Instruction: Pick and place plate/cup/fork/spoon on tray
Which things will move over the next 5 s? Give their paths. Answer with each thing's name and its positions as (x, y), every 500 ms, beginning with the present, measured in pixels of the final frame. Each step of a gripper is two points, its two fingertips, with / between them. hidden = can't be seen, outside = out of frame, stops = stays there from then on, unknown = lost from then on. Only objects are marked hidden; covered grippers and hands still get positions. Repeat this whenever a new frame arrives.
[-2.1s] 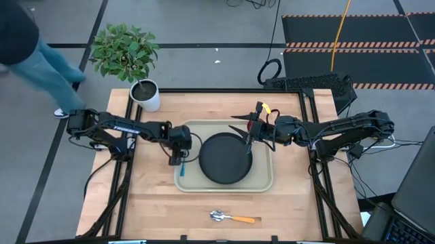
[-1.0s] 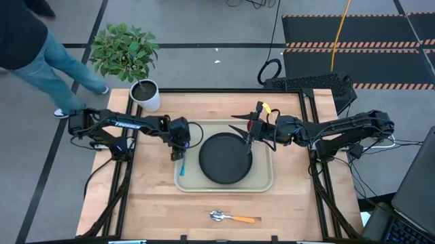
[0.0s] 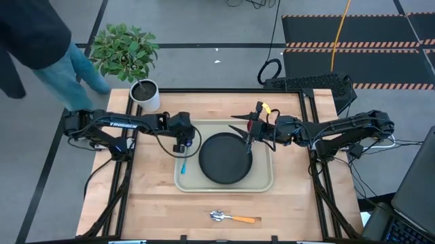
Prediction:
robot's left gripper: (193, 131)/(192, 138) (191, 129)/(190, 135) (189, 130)/(188, 136) (191, 129)/(190, 136) (192, 129)/(191, 136) (193, 127)/(193, 134) (193, 145)/(192, 152) (194, 150)/(193, 157) (191, 151)/(190, 157) (188, 153)/(186, 160) (186, 154)/(183, 160)

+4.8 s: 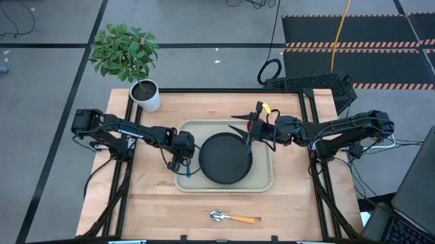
robot's left gripper: (186, 154)/(184, 160) (186, 154)/(183, 160) (187, 151)/(184, 158) (186, 151)/(182, 157) (188, 150)/(182, 155) (189, 145)/(191, 151) (186, 150)/(189, 155) (179, 150)/(184, 155) (184, 152)/(188, 158) stops

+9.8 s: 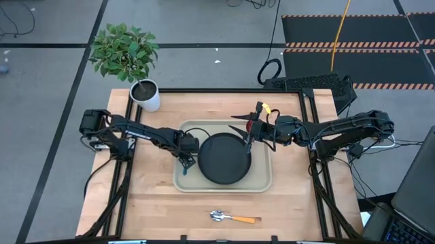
spoon with orange handle: (233, 218) (233, 218) (233, 218) (233, 218) (233, 218) (233, 218) (233, 218) (233, 218) (229, 210) (219, 190) (209, 170)
robot's left gripper: (183, 151)/(186, 157) (185, 151)/(188, 157) (191, 137)/(191, 144) (189, 140)/(189, 147) (185, 144)/(185, 144) (190, 140)/(190, 140) (189, 152)/(189, 152) (187, 161)/(187, 161) (185, 167)/(185, 167) (185, 167)/(185, 167) (186, 163)/(186, 166)
robot's right gripper: (228, 124)/(231, 116) (228, 124)/(231, 116) (228, 125)/(231, 116) (228, 125)/(231, 117) (232, 134)/(233, 126) (229, 180)/(229, 171) (234, 209)/(235, 201) (239, 223)/(240, 216) (236, 224)/(236, 219) (221, 214)/(222, 212) (213, 175)/(213, 174)

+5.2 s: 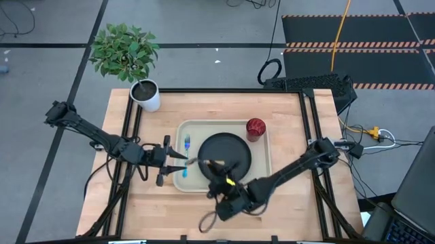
spoon with orange handle: (205, 162) (200, 157) (195, 153) (190, 148) (184, 147) (188, 148) (191, 149) (191, 150) (191, 157) (192, 161) (192, 161)
robot's left gripper: (188, 159)/(187, 168) (191, 142)/(193, 158) (194, 139)/(195, 147) (194, 144)/(194, 145) (188, 145)/(187, 146) (195, 140)/(195, 140) (196, 142)/(196, 142) (196, 142)/(195, 143) (197, 138)/(196, 143) (199, 134)/(198, 140) (192, 135)/(190, 143)
robot's right gripper: (210, 163)/(210, 162) (206, 149)/(207, 148) (203, 148)/(203, 147) (203, 146)/(203, 146) (204, 144)/(205, 143) (207, 142)/(207, 141) (216, 142)/(217, 141) stops

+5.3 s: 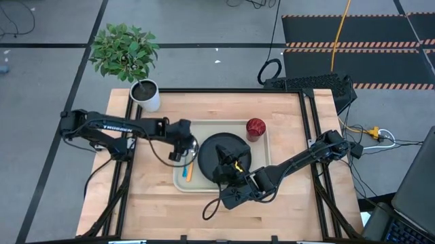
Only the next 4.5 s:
robot's left gripper: (193, 139)/(190, 148) (192, 149)/(189, 157) (193, 149)/(190, 157) (194, 146)/(191, 154) (198, 137)/(197, 145) (196, 133)/(195, 141) (197, 135)/(196, 143) (197, 139)/(196, 146) (197, 136)/(196, 144) (197, 135)/(195, 143)

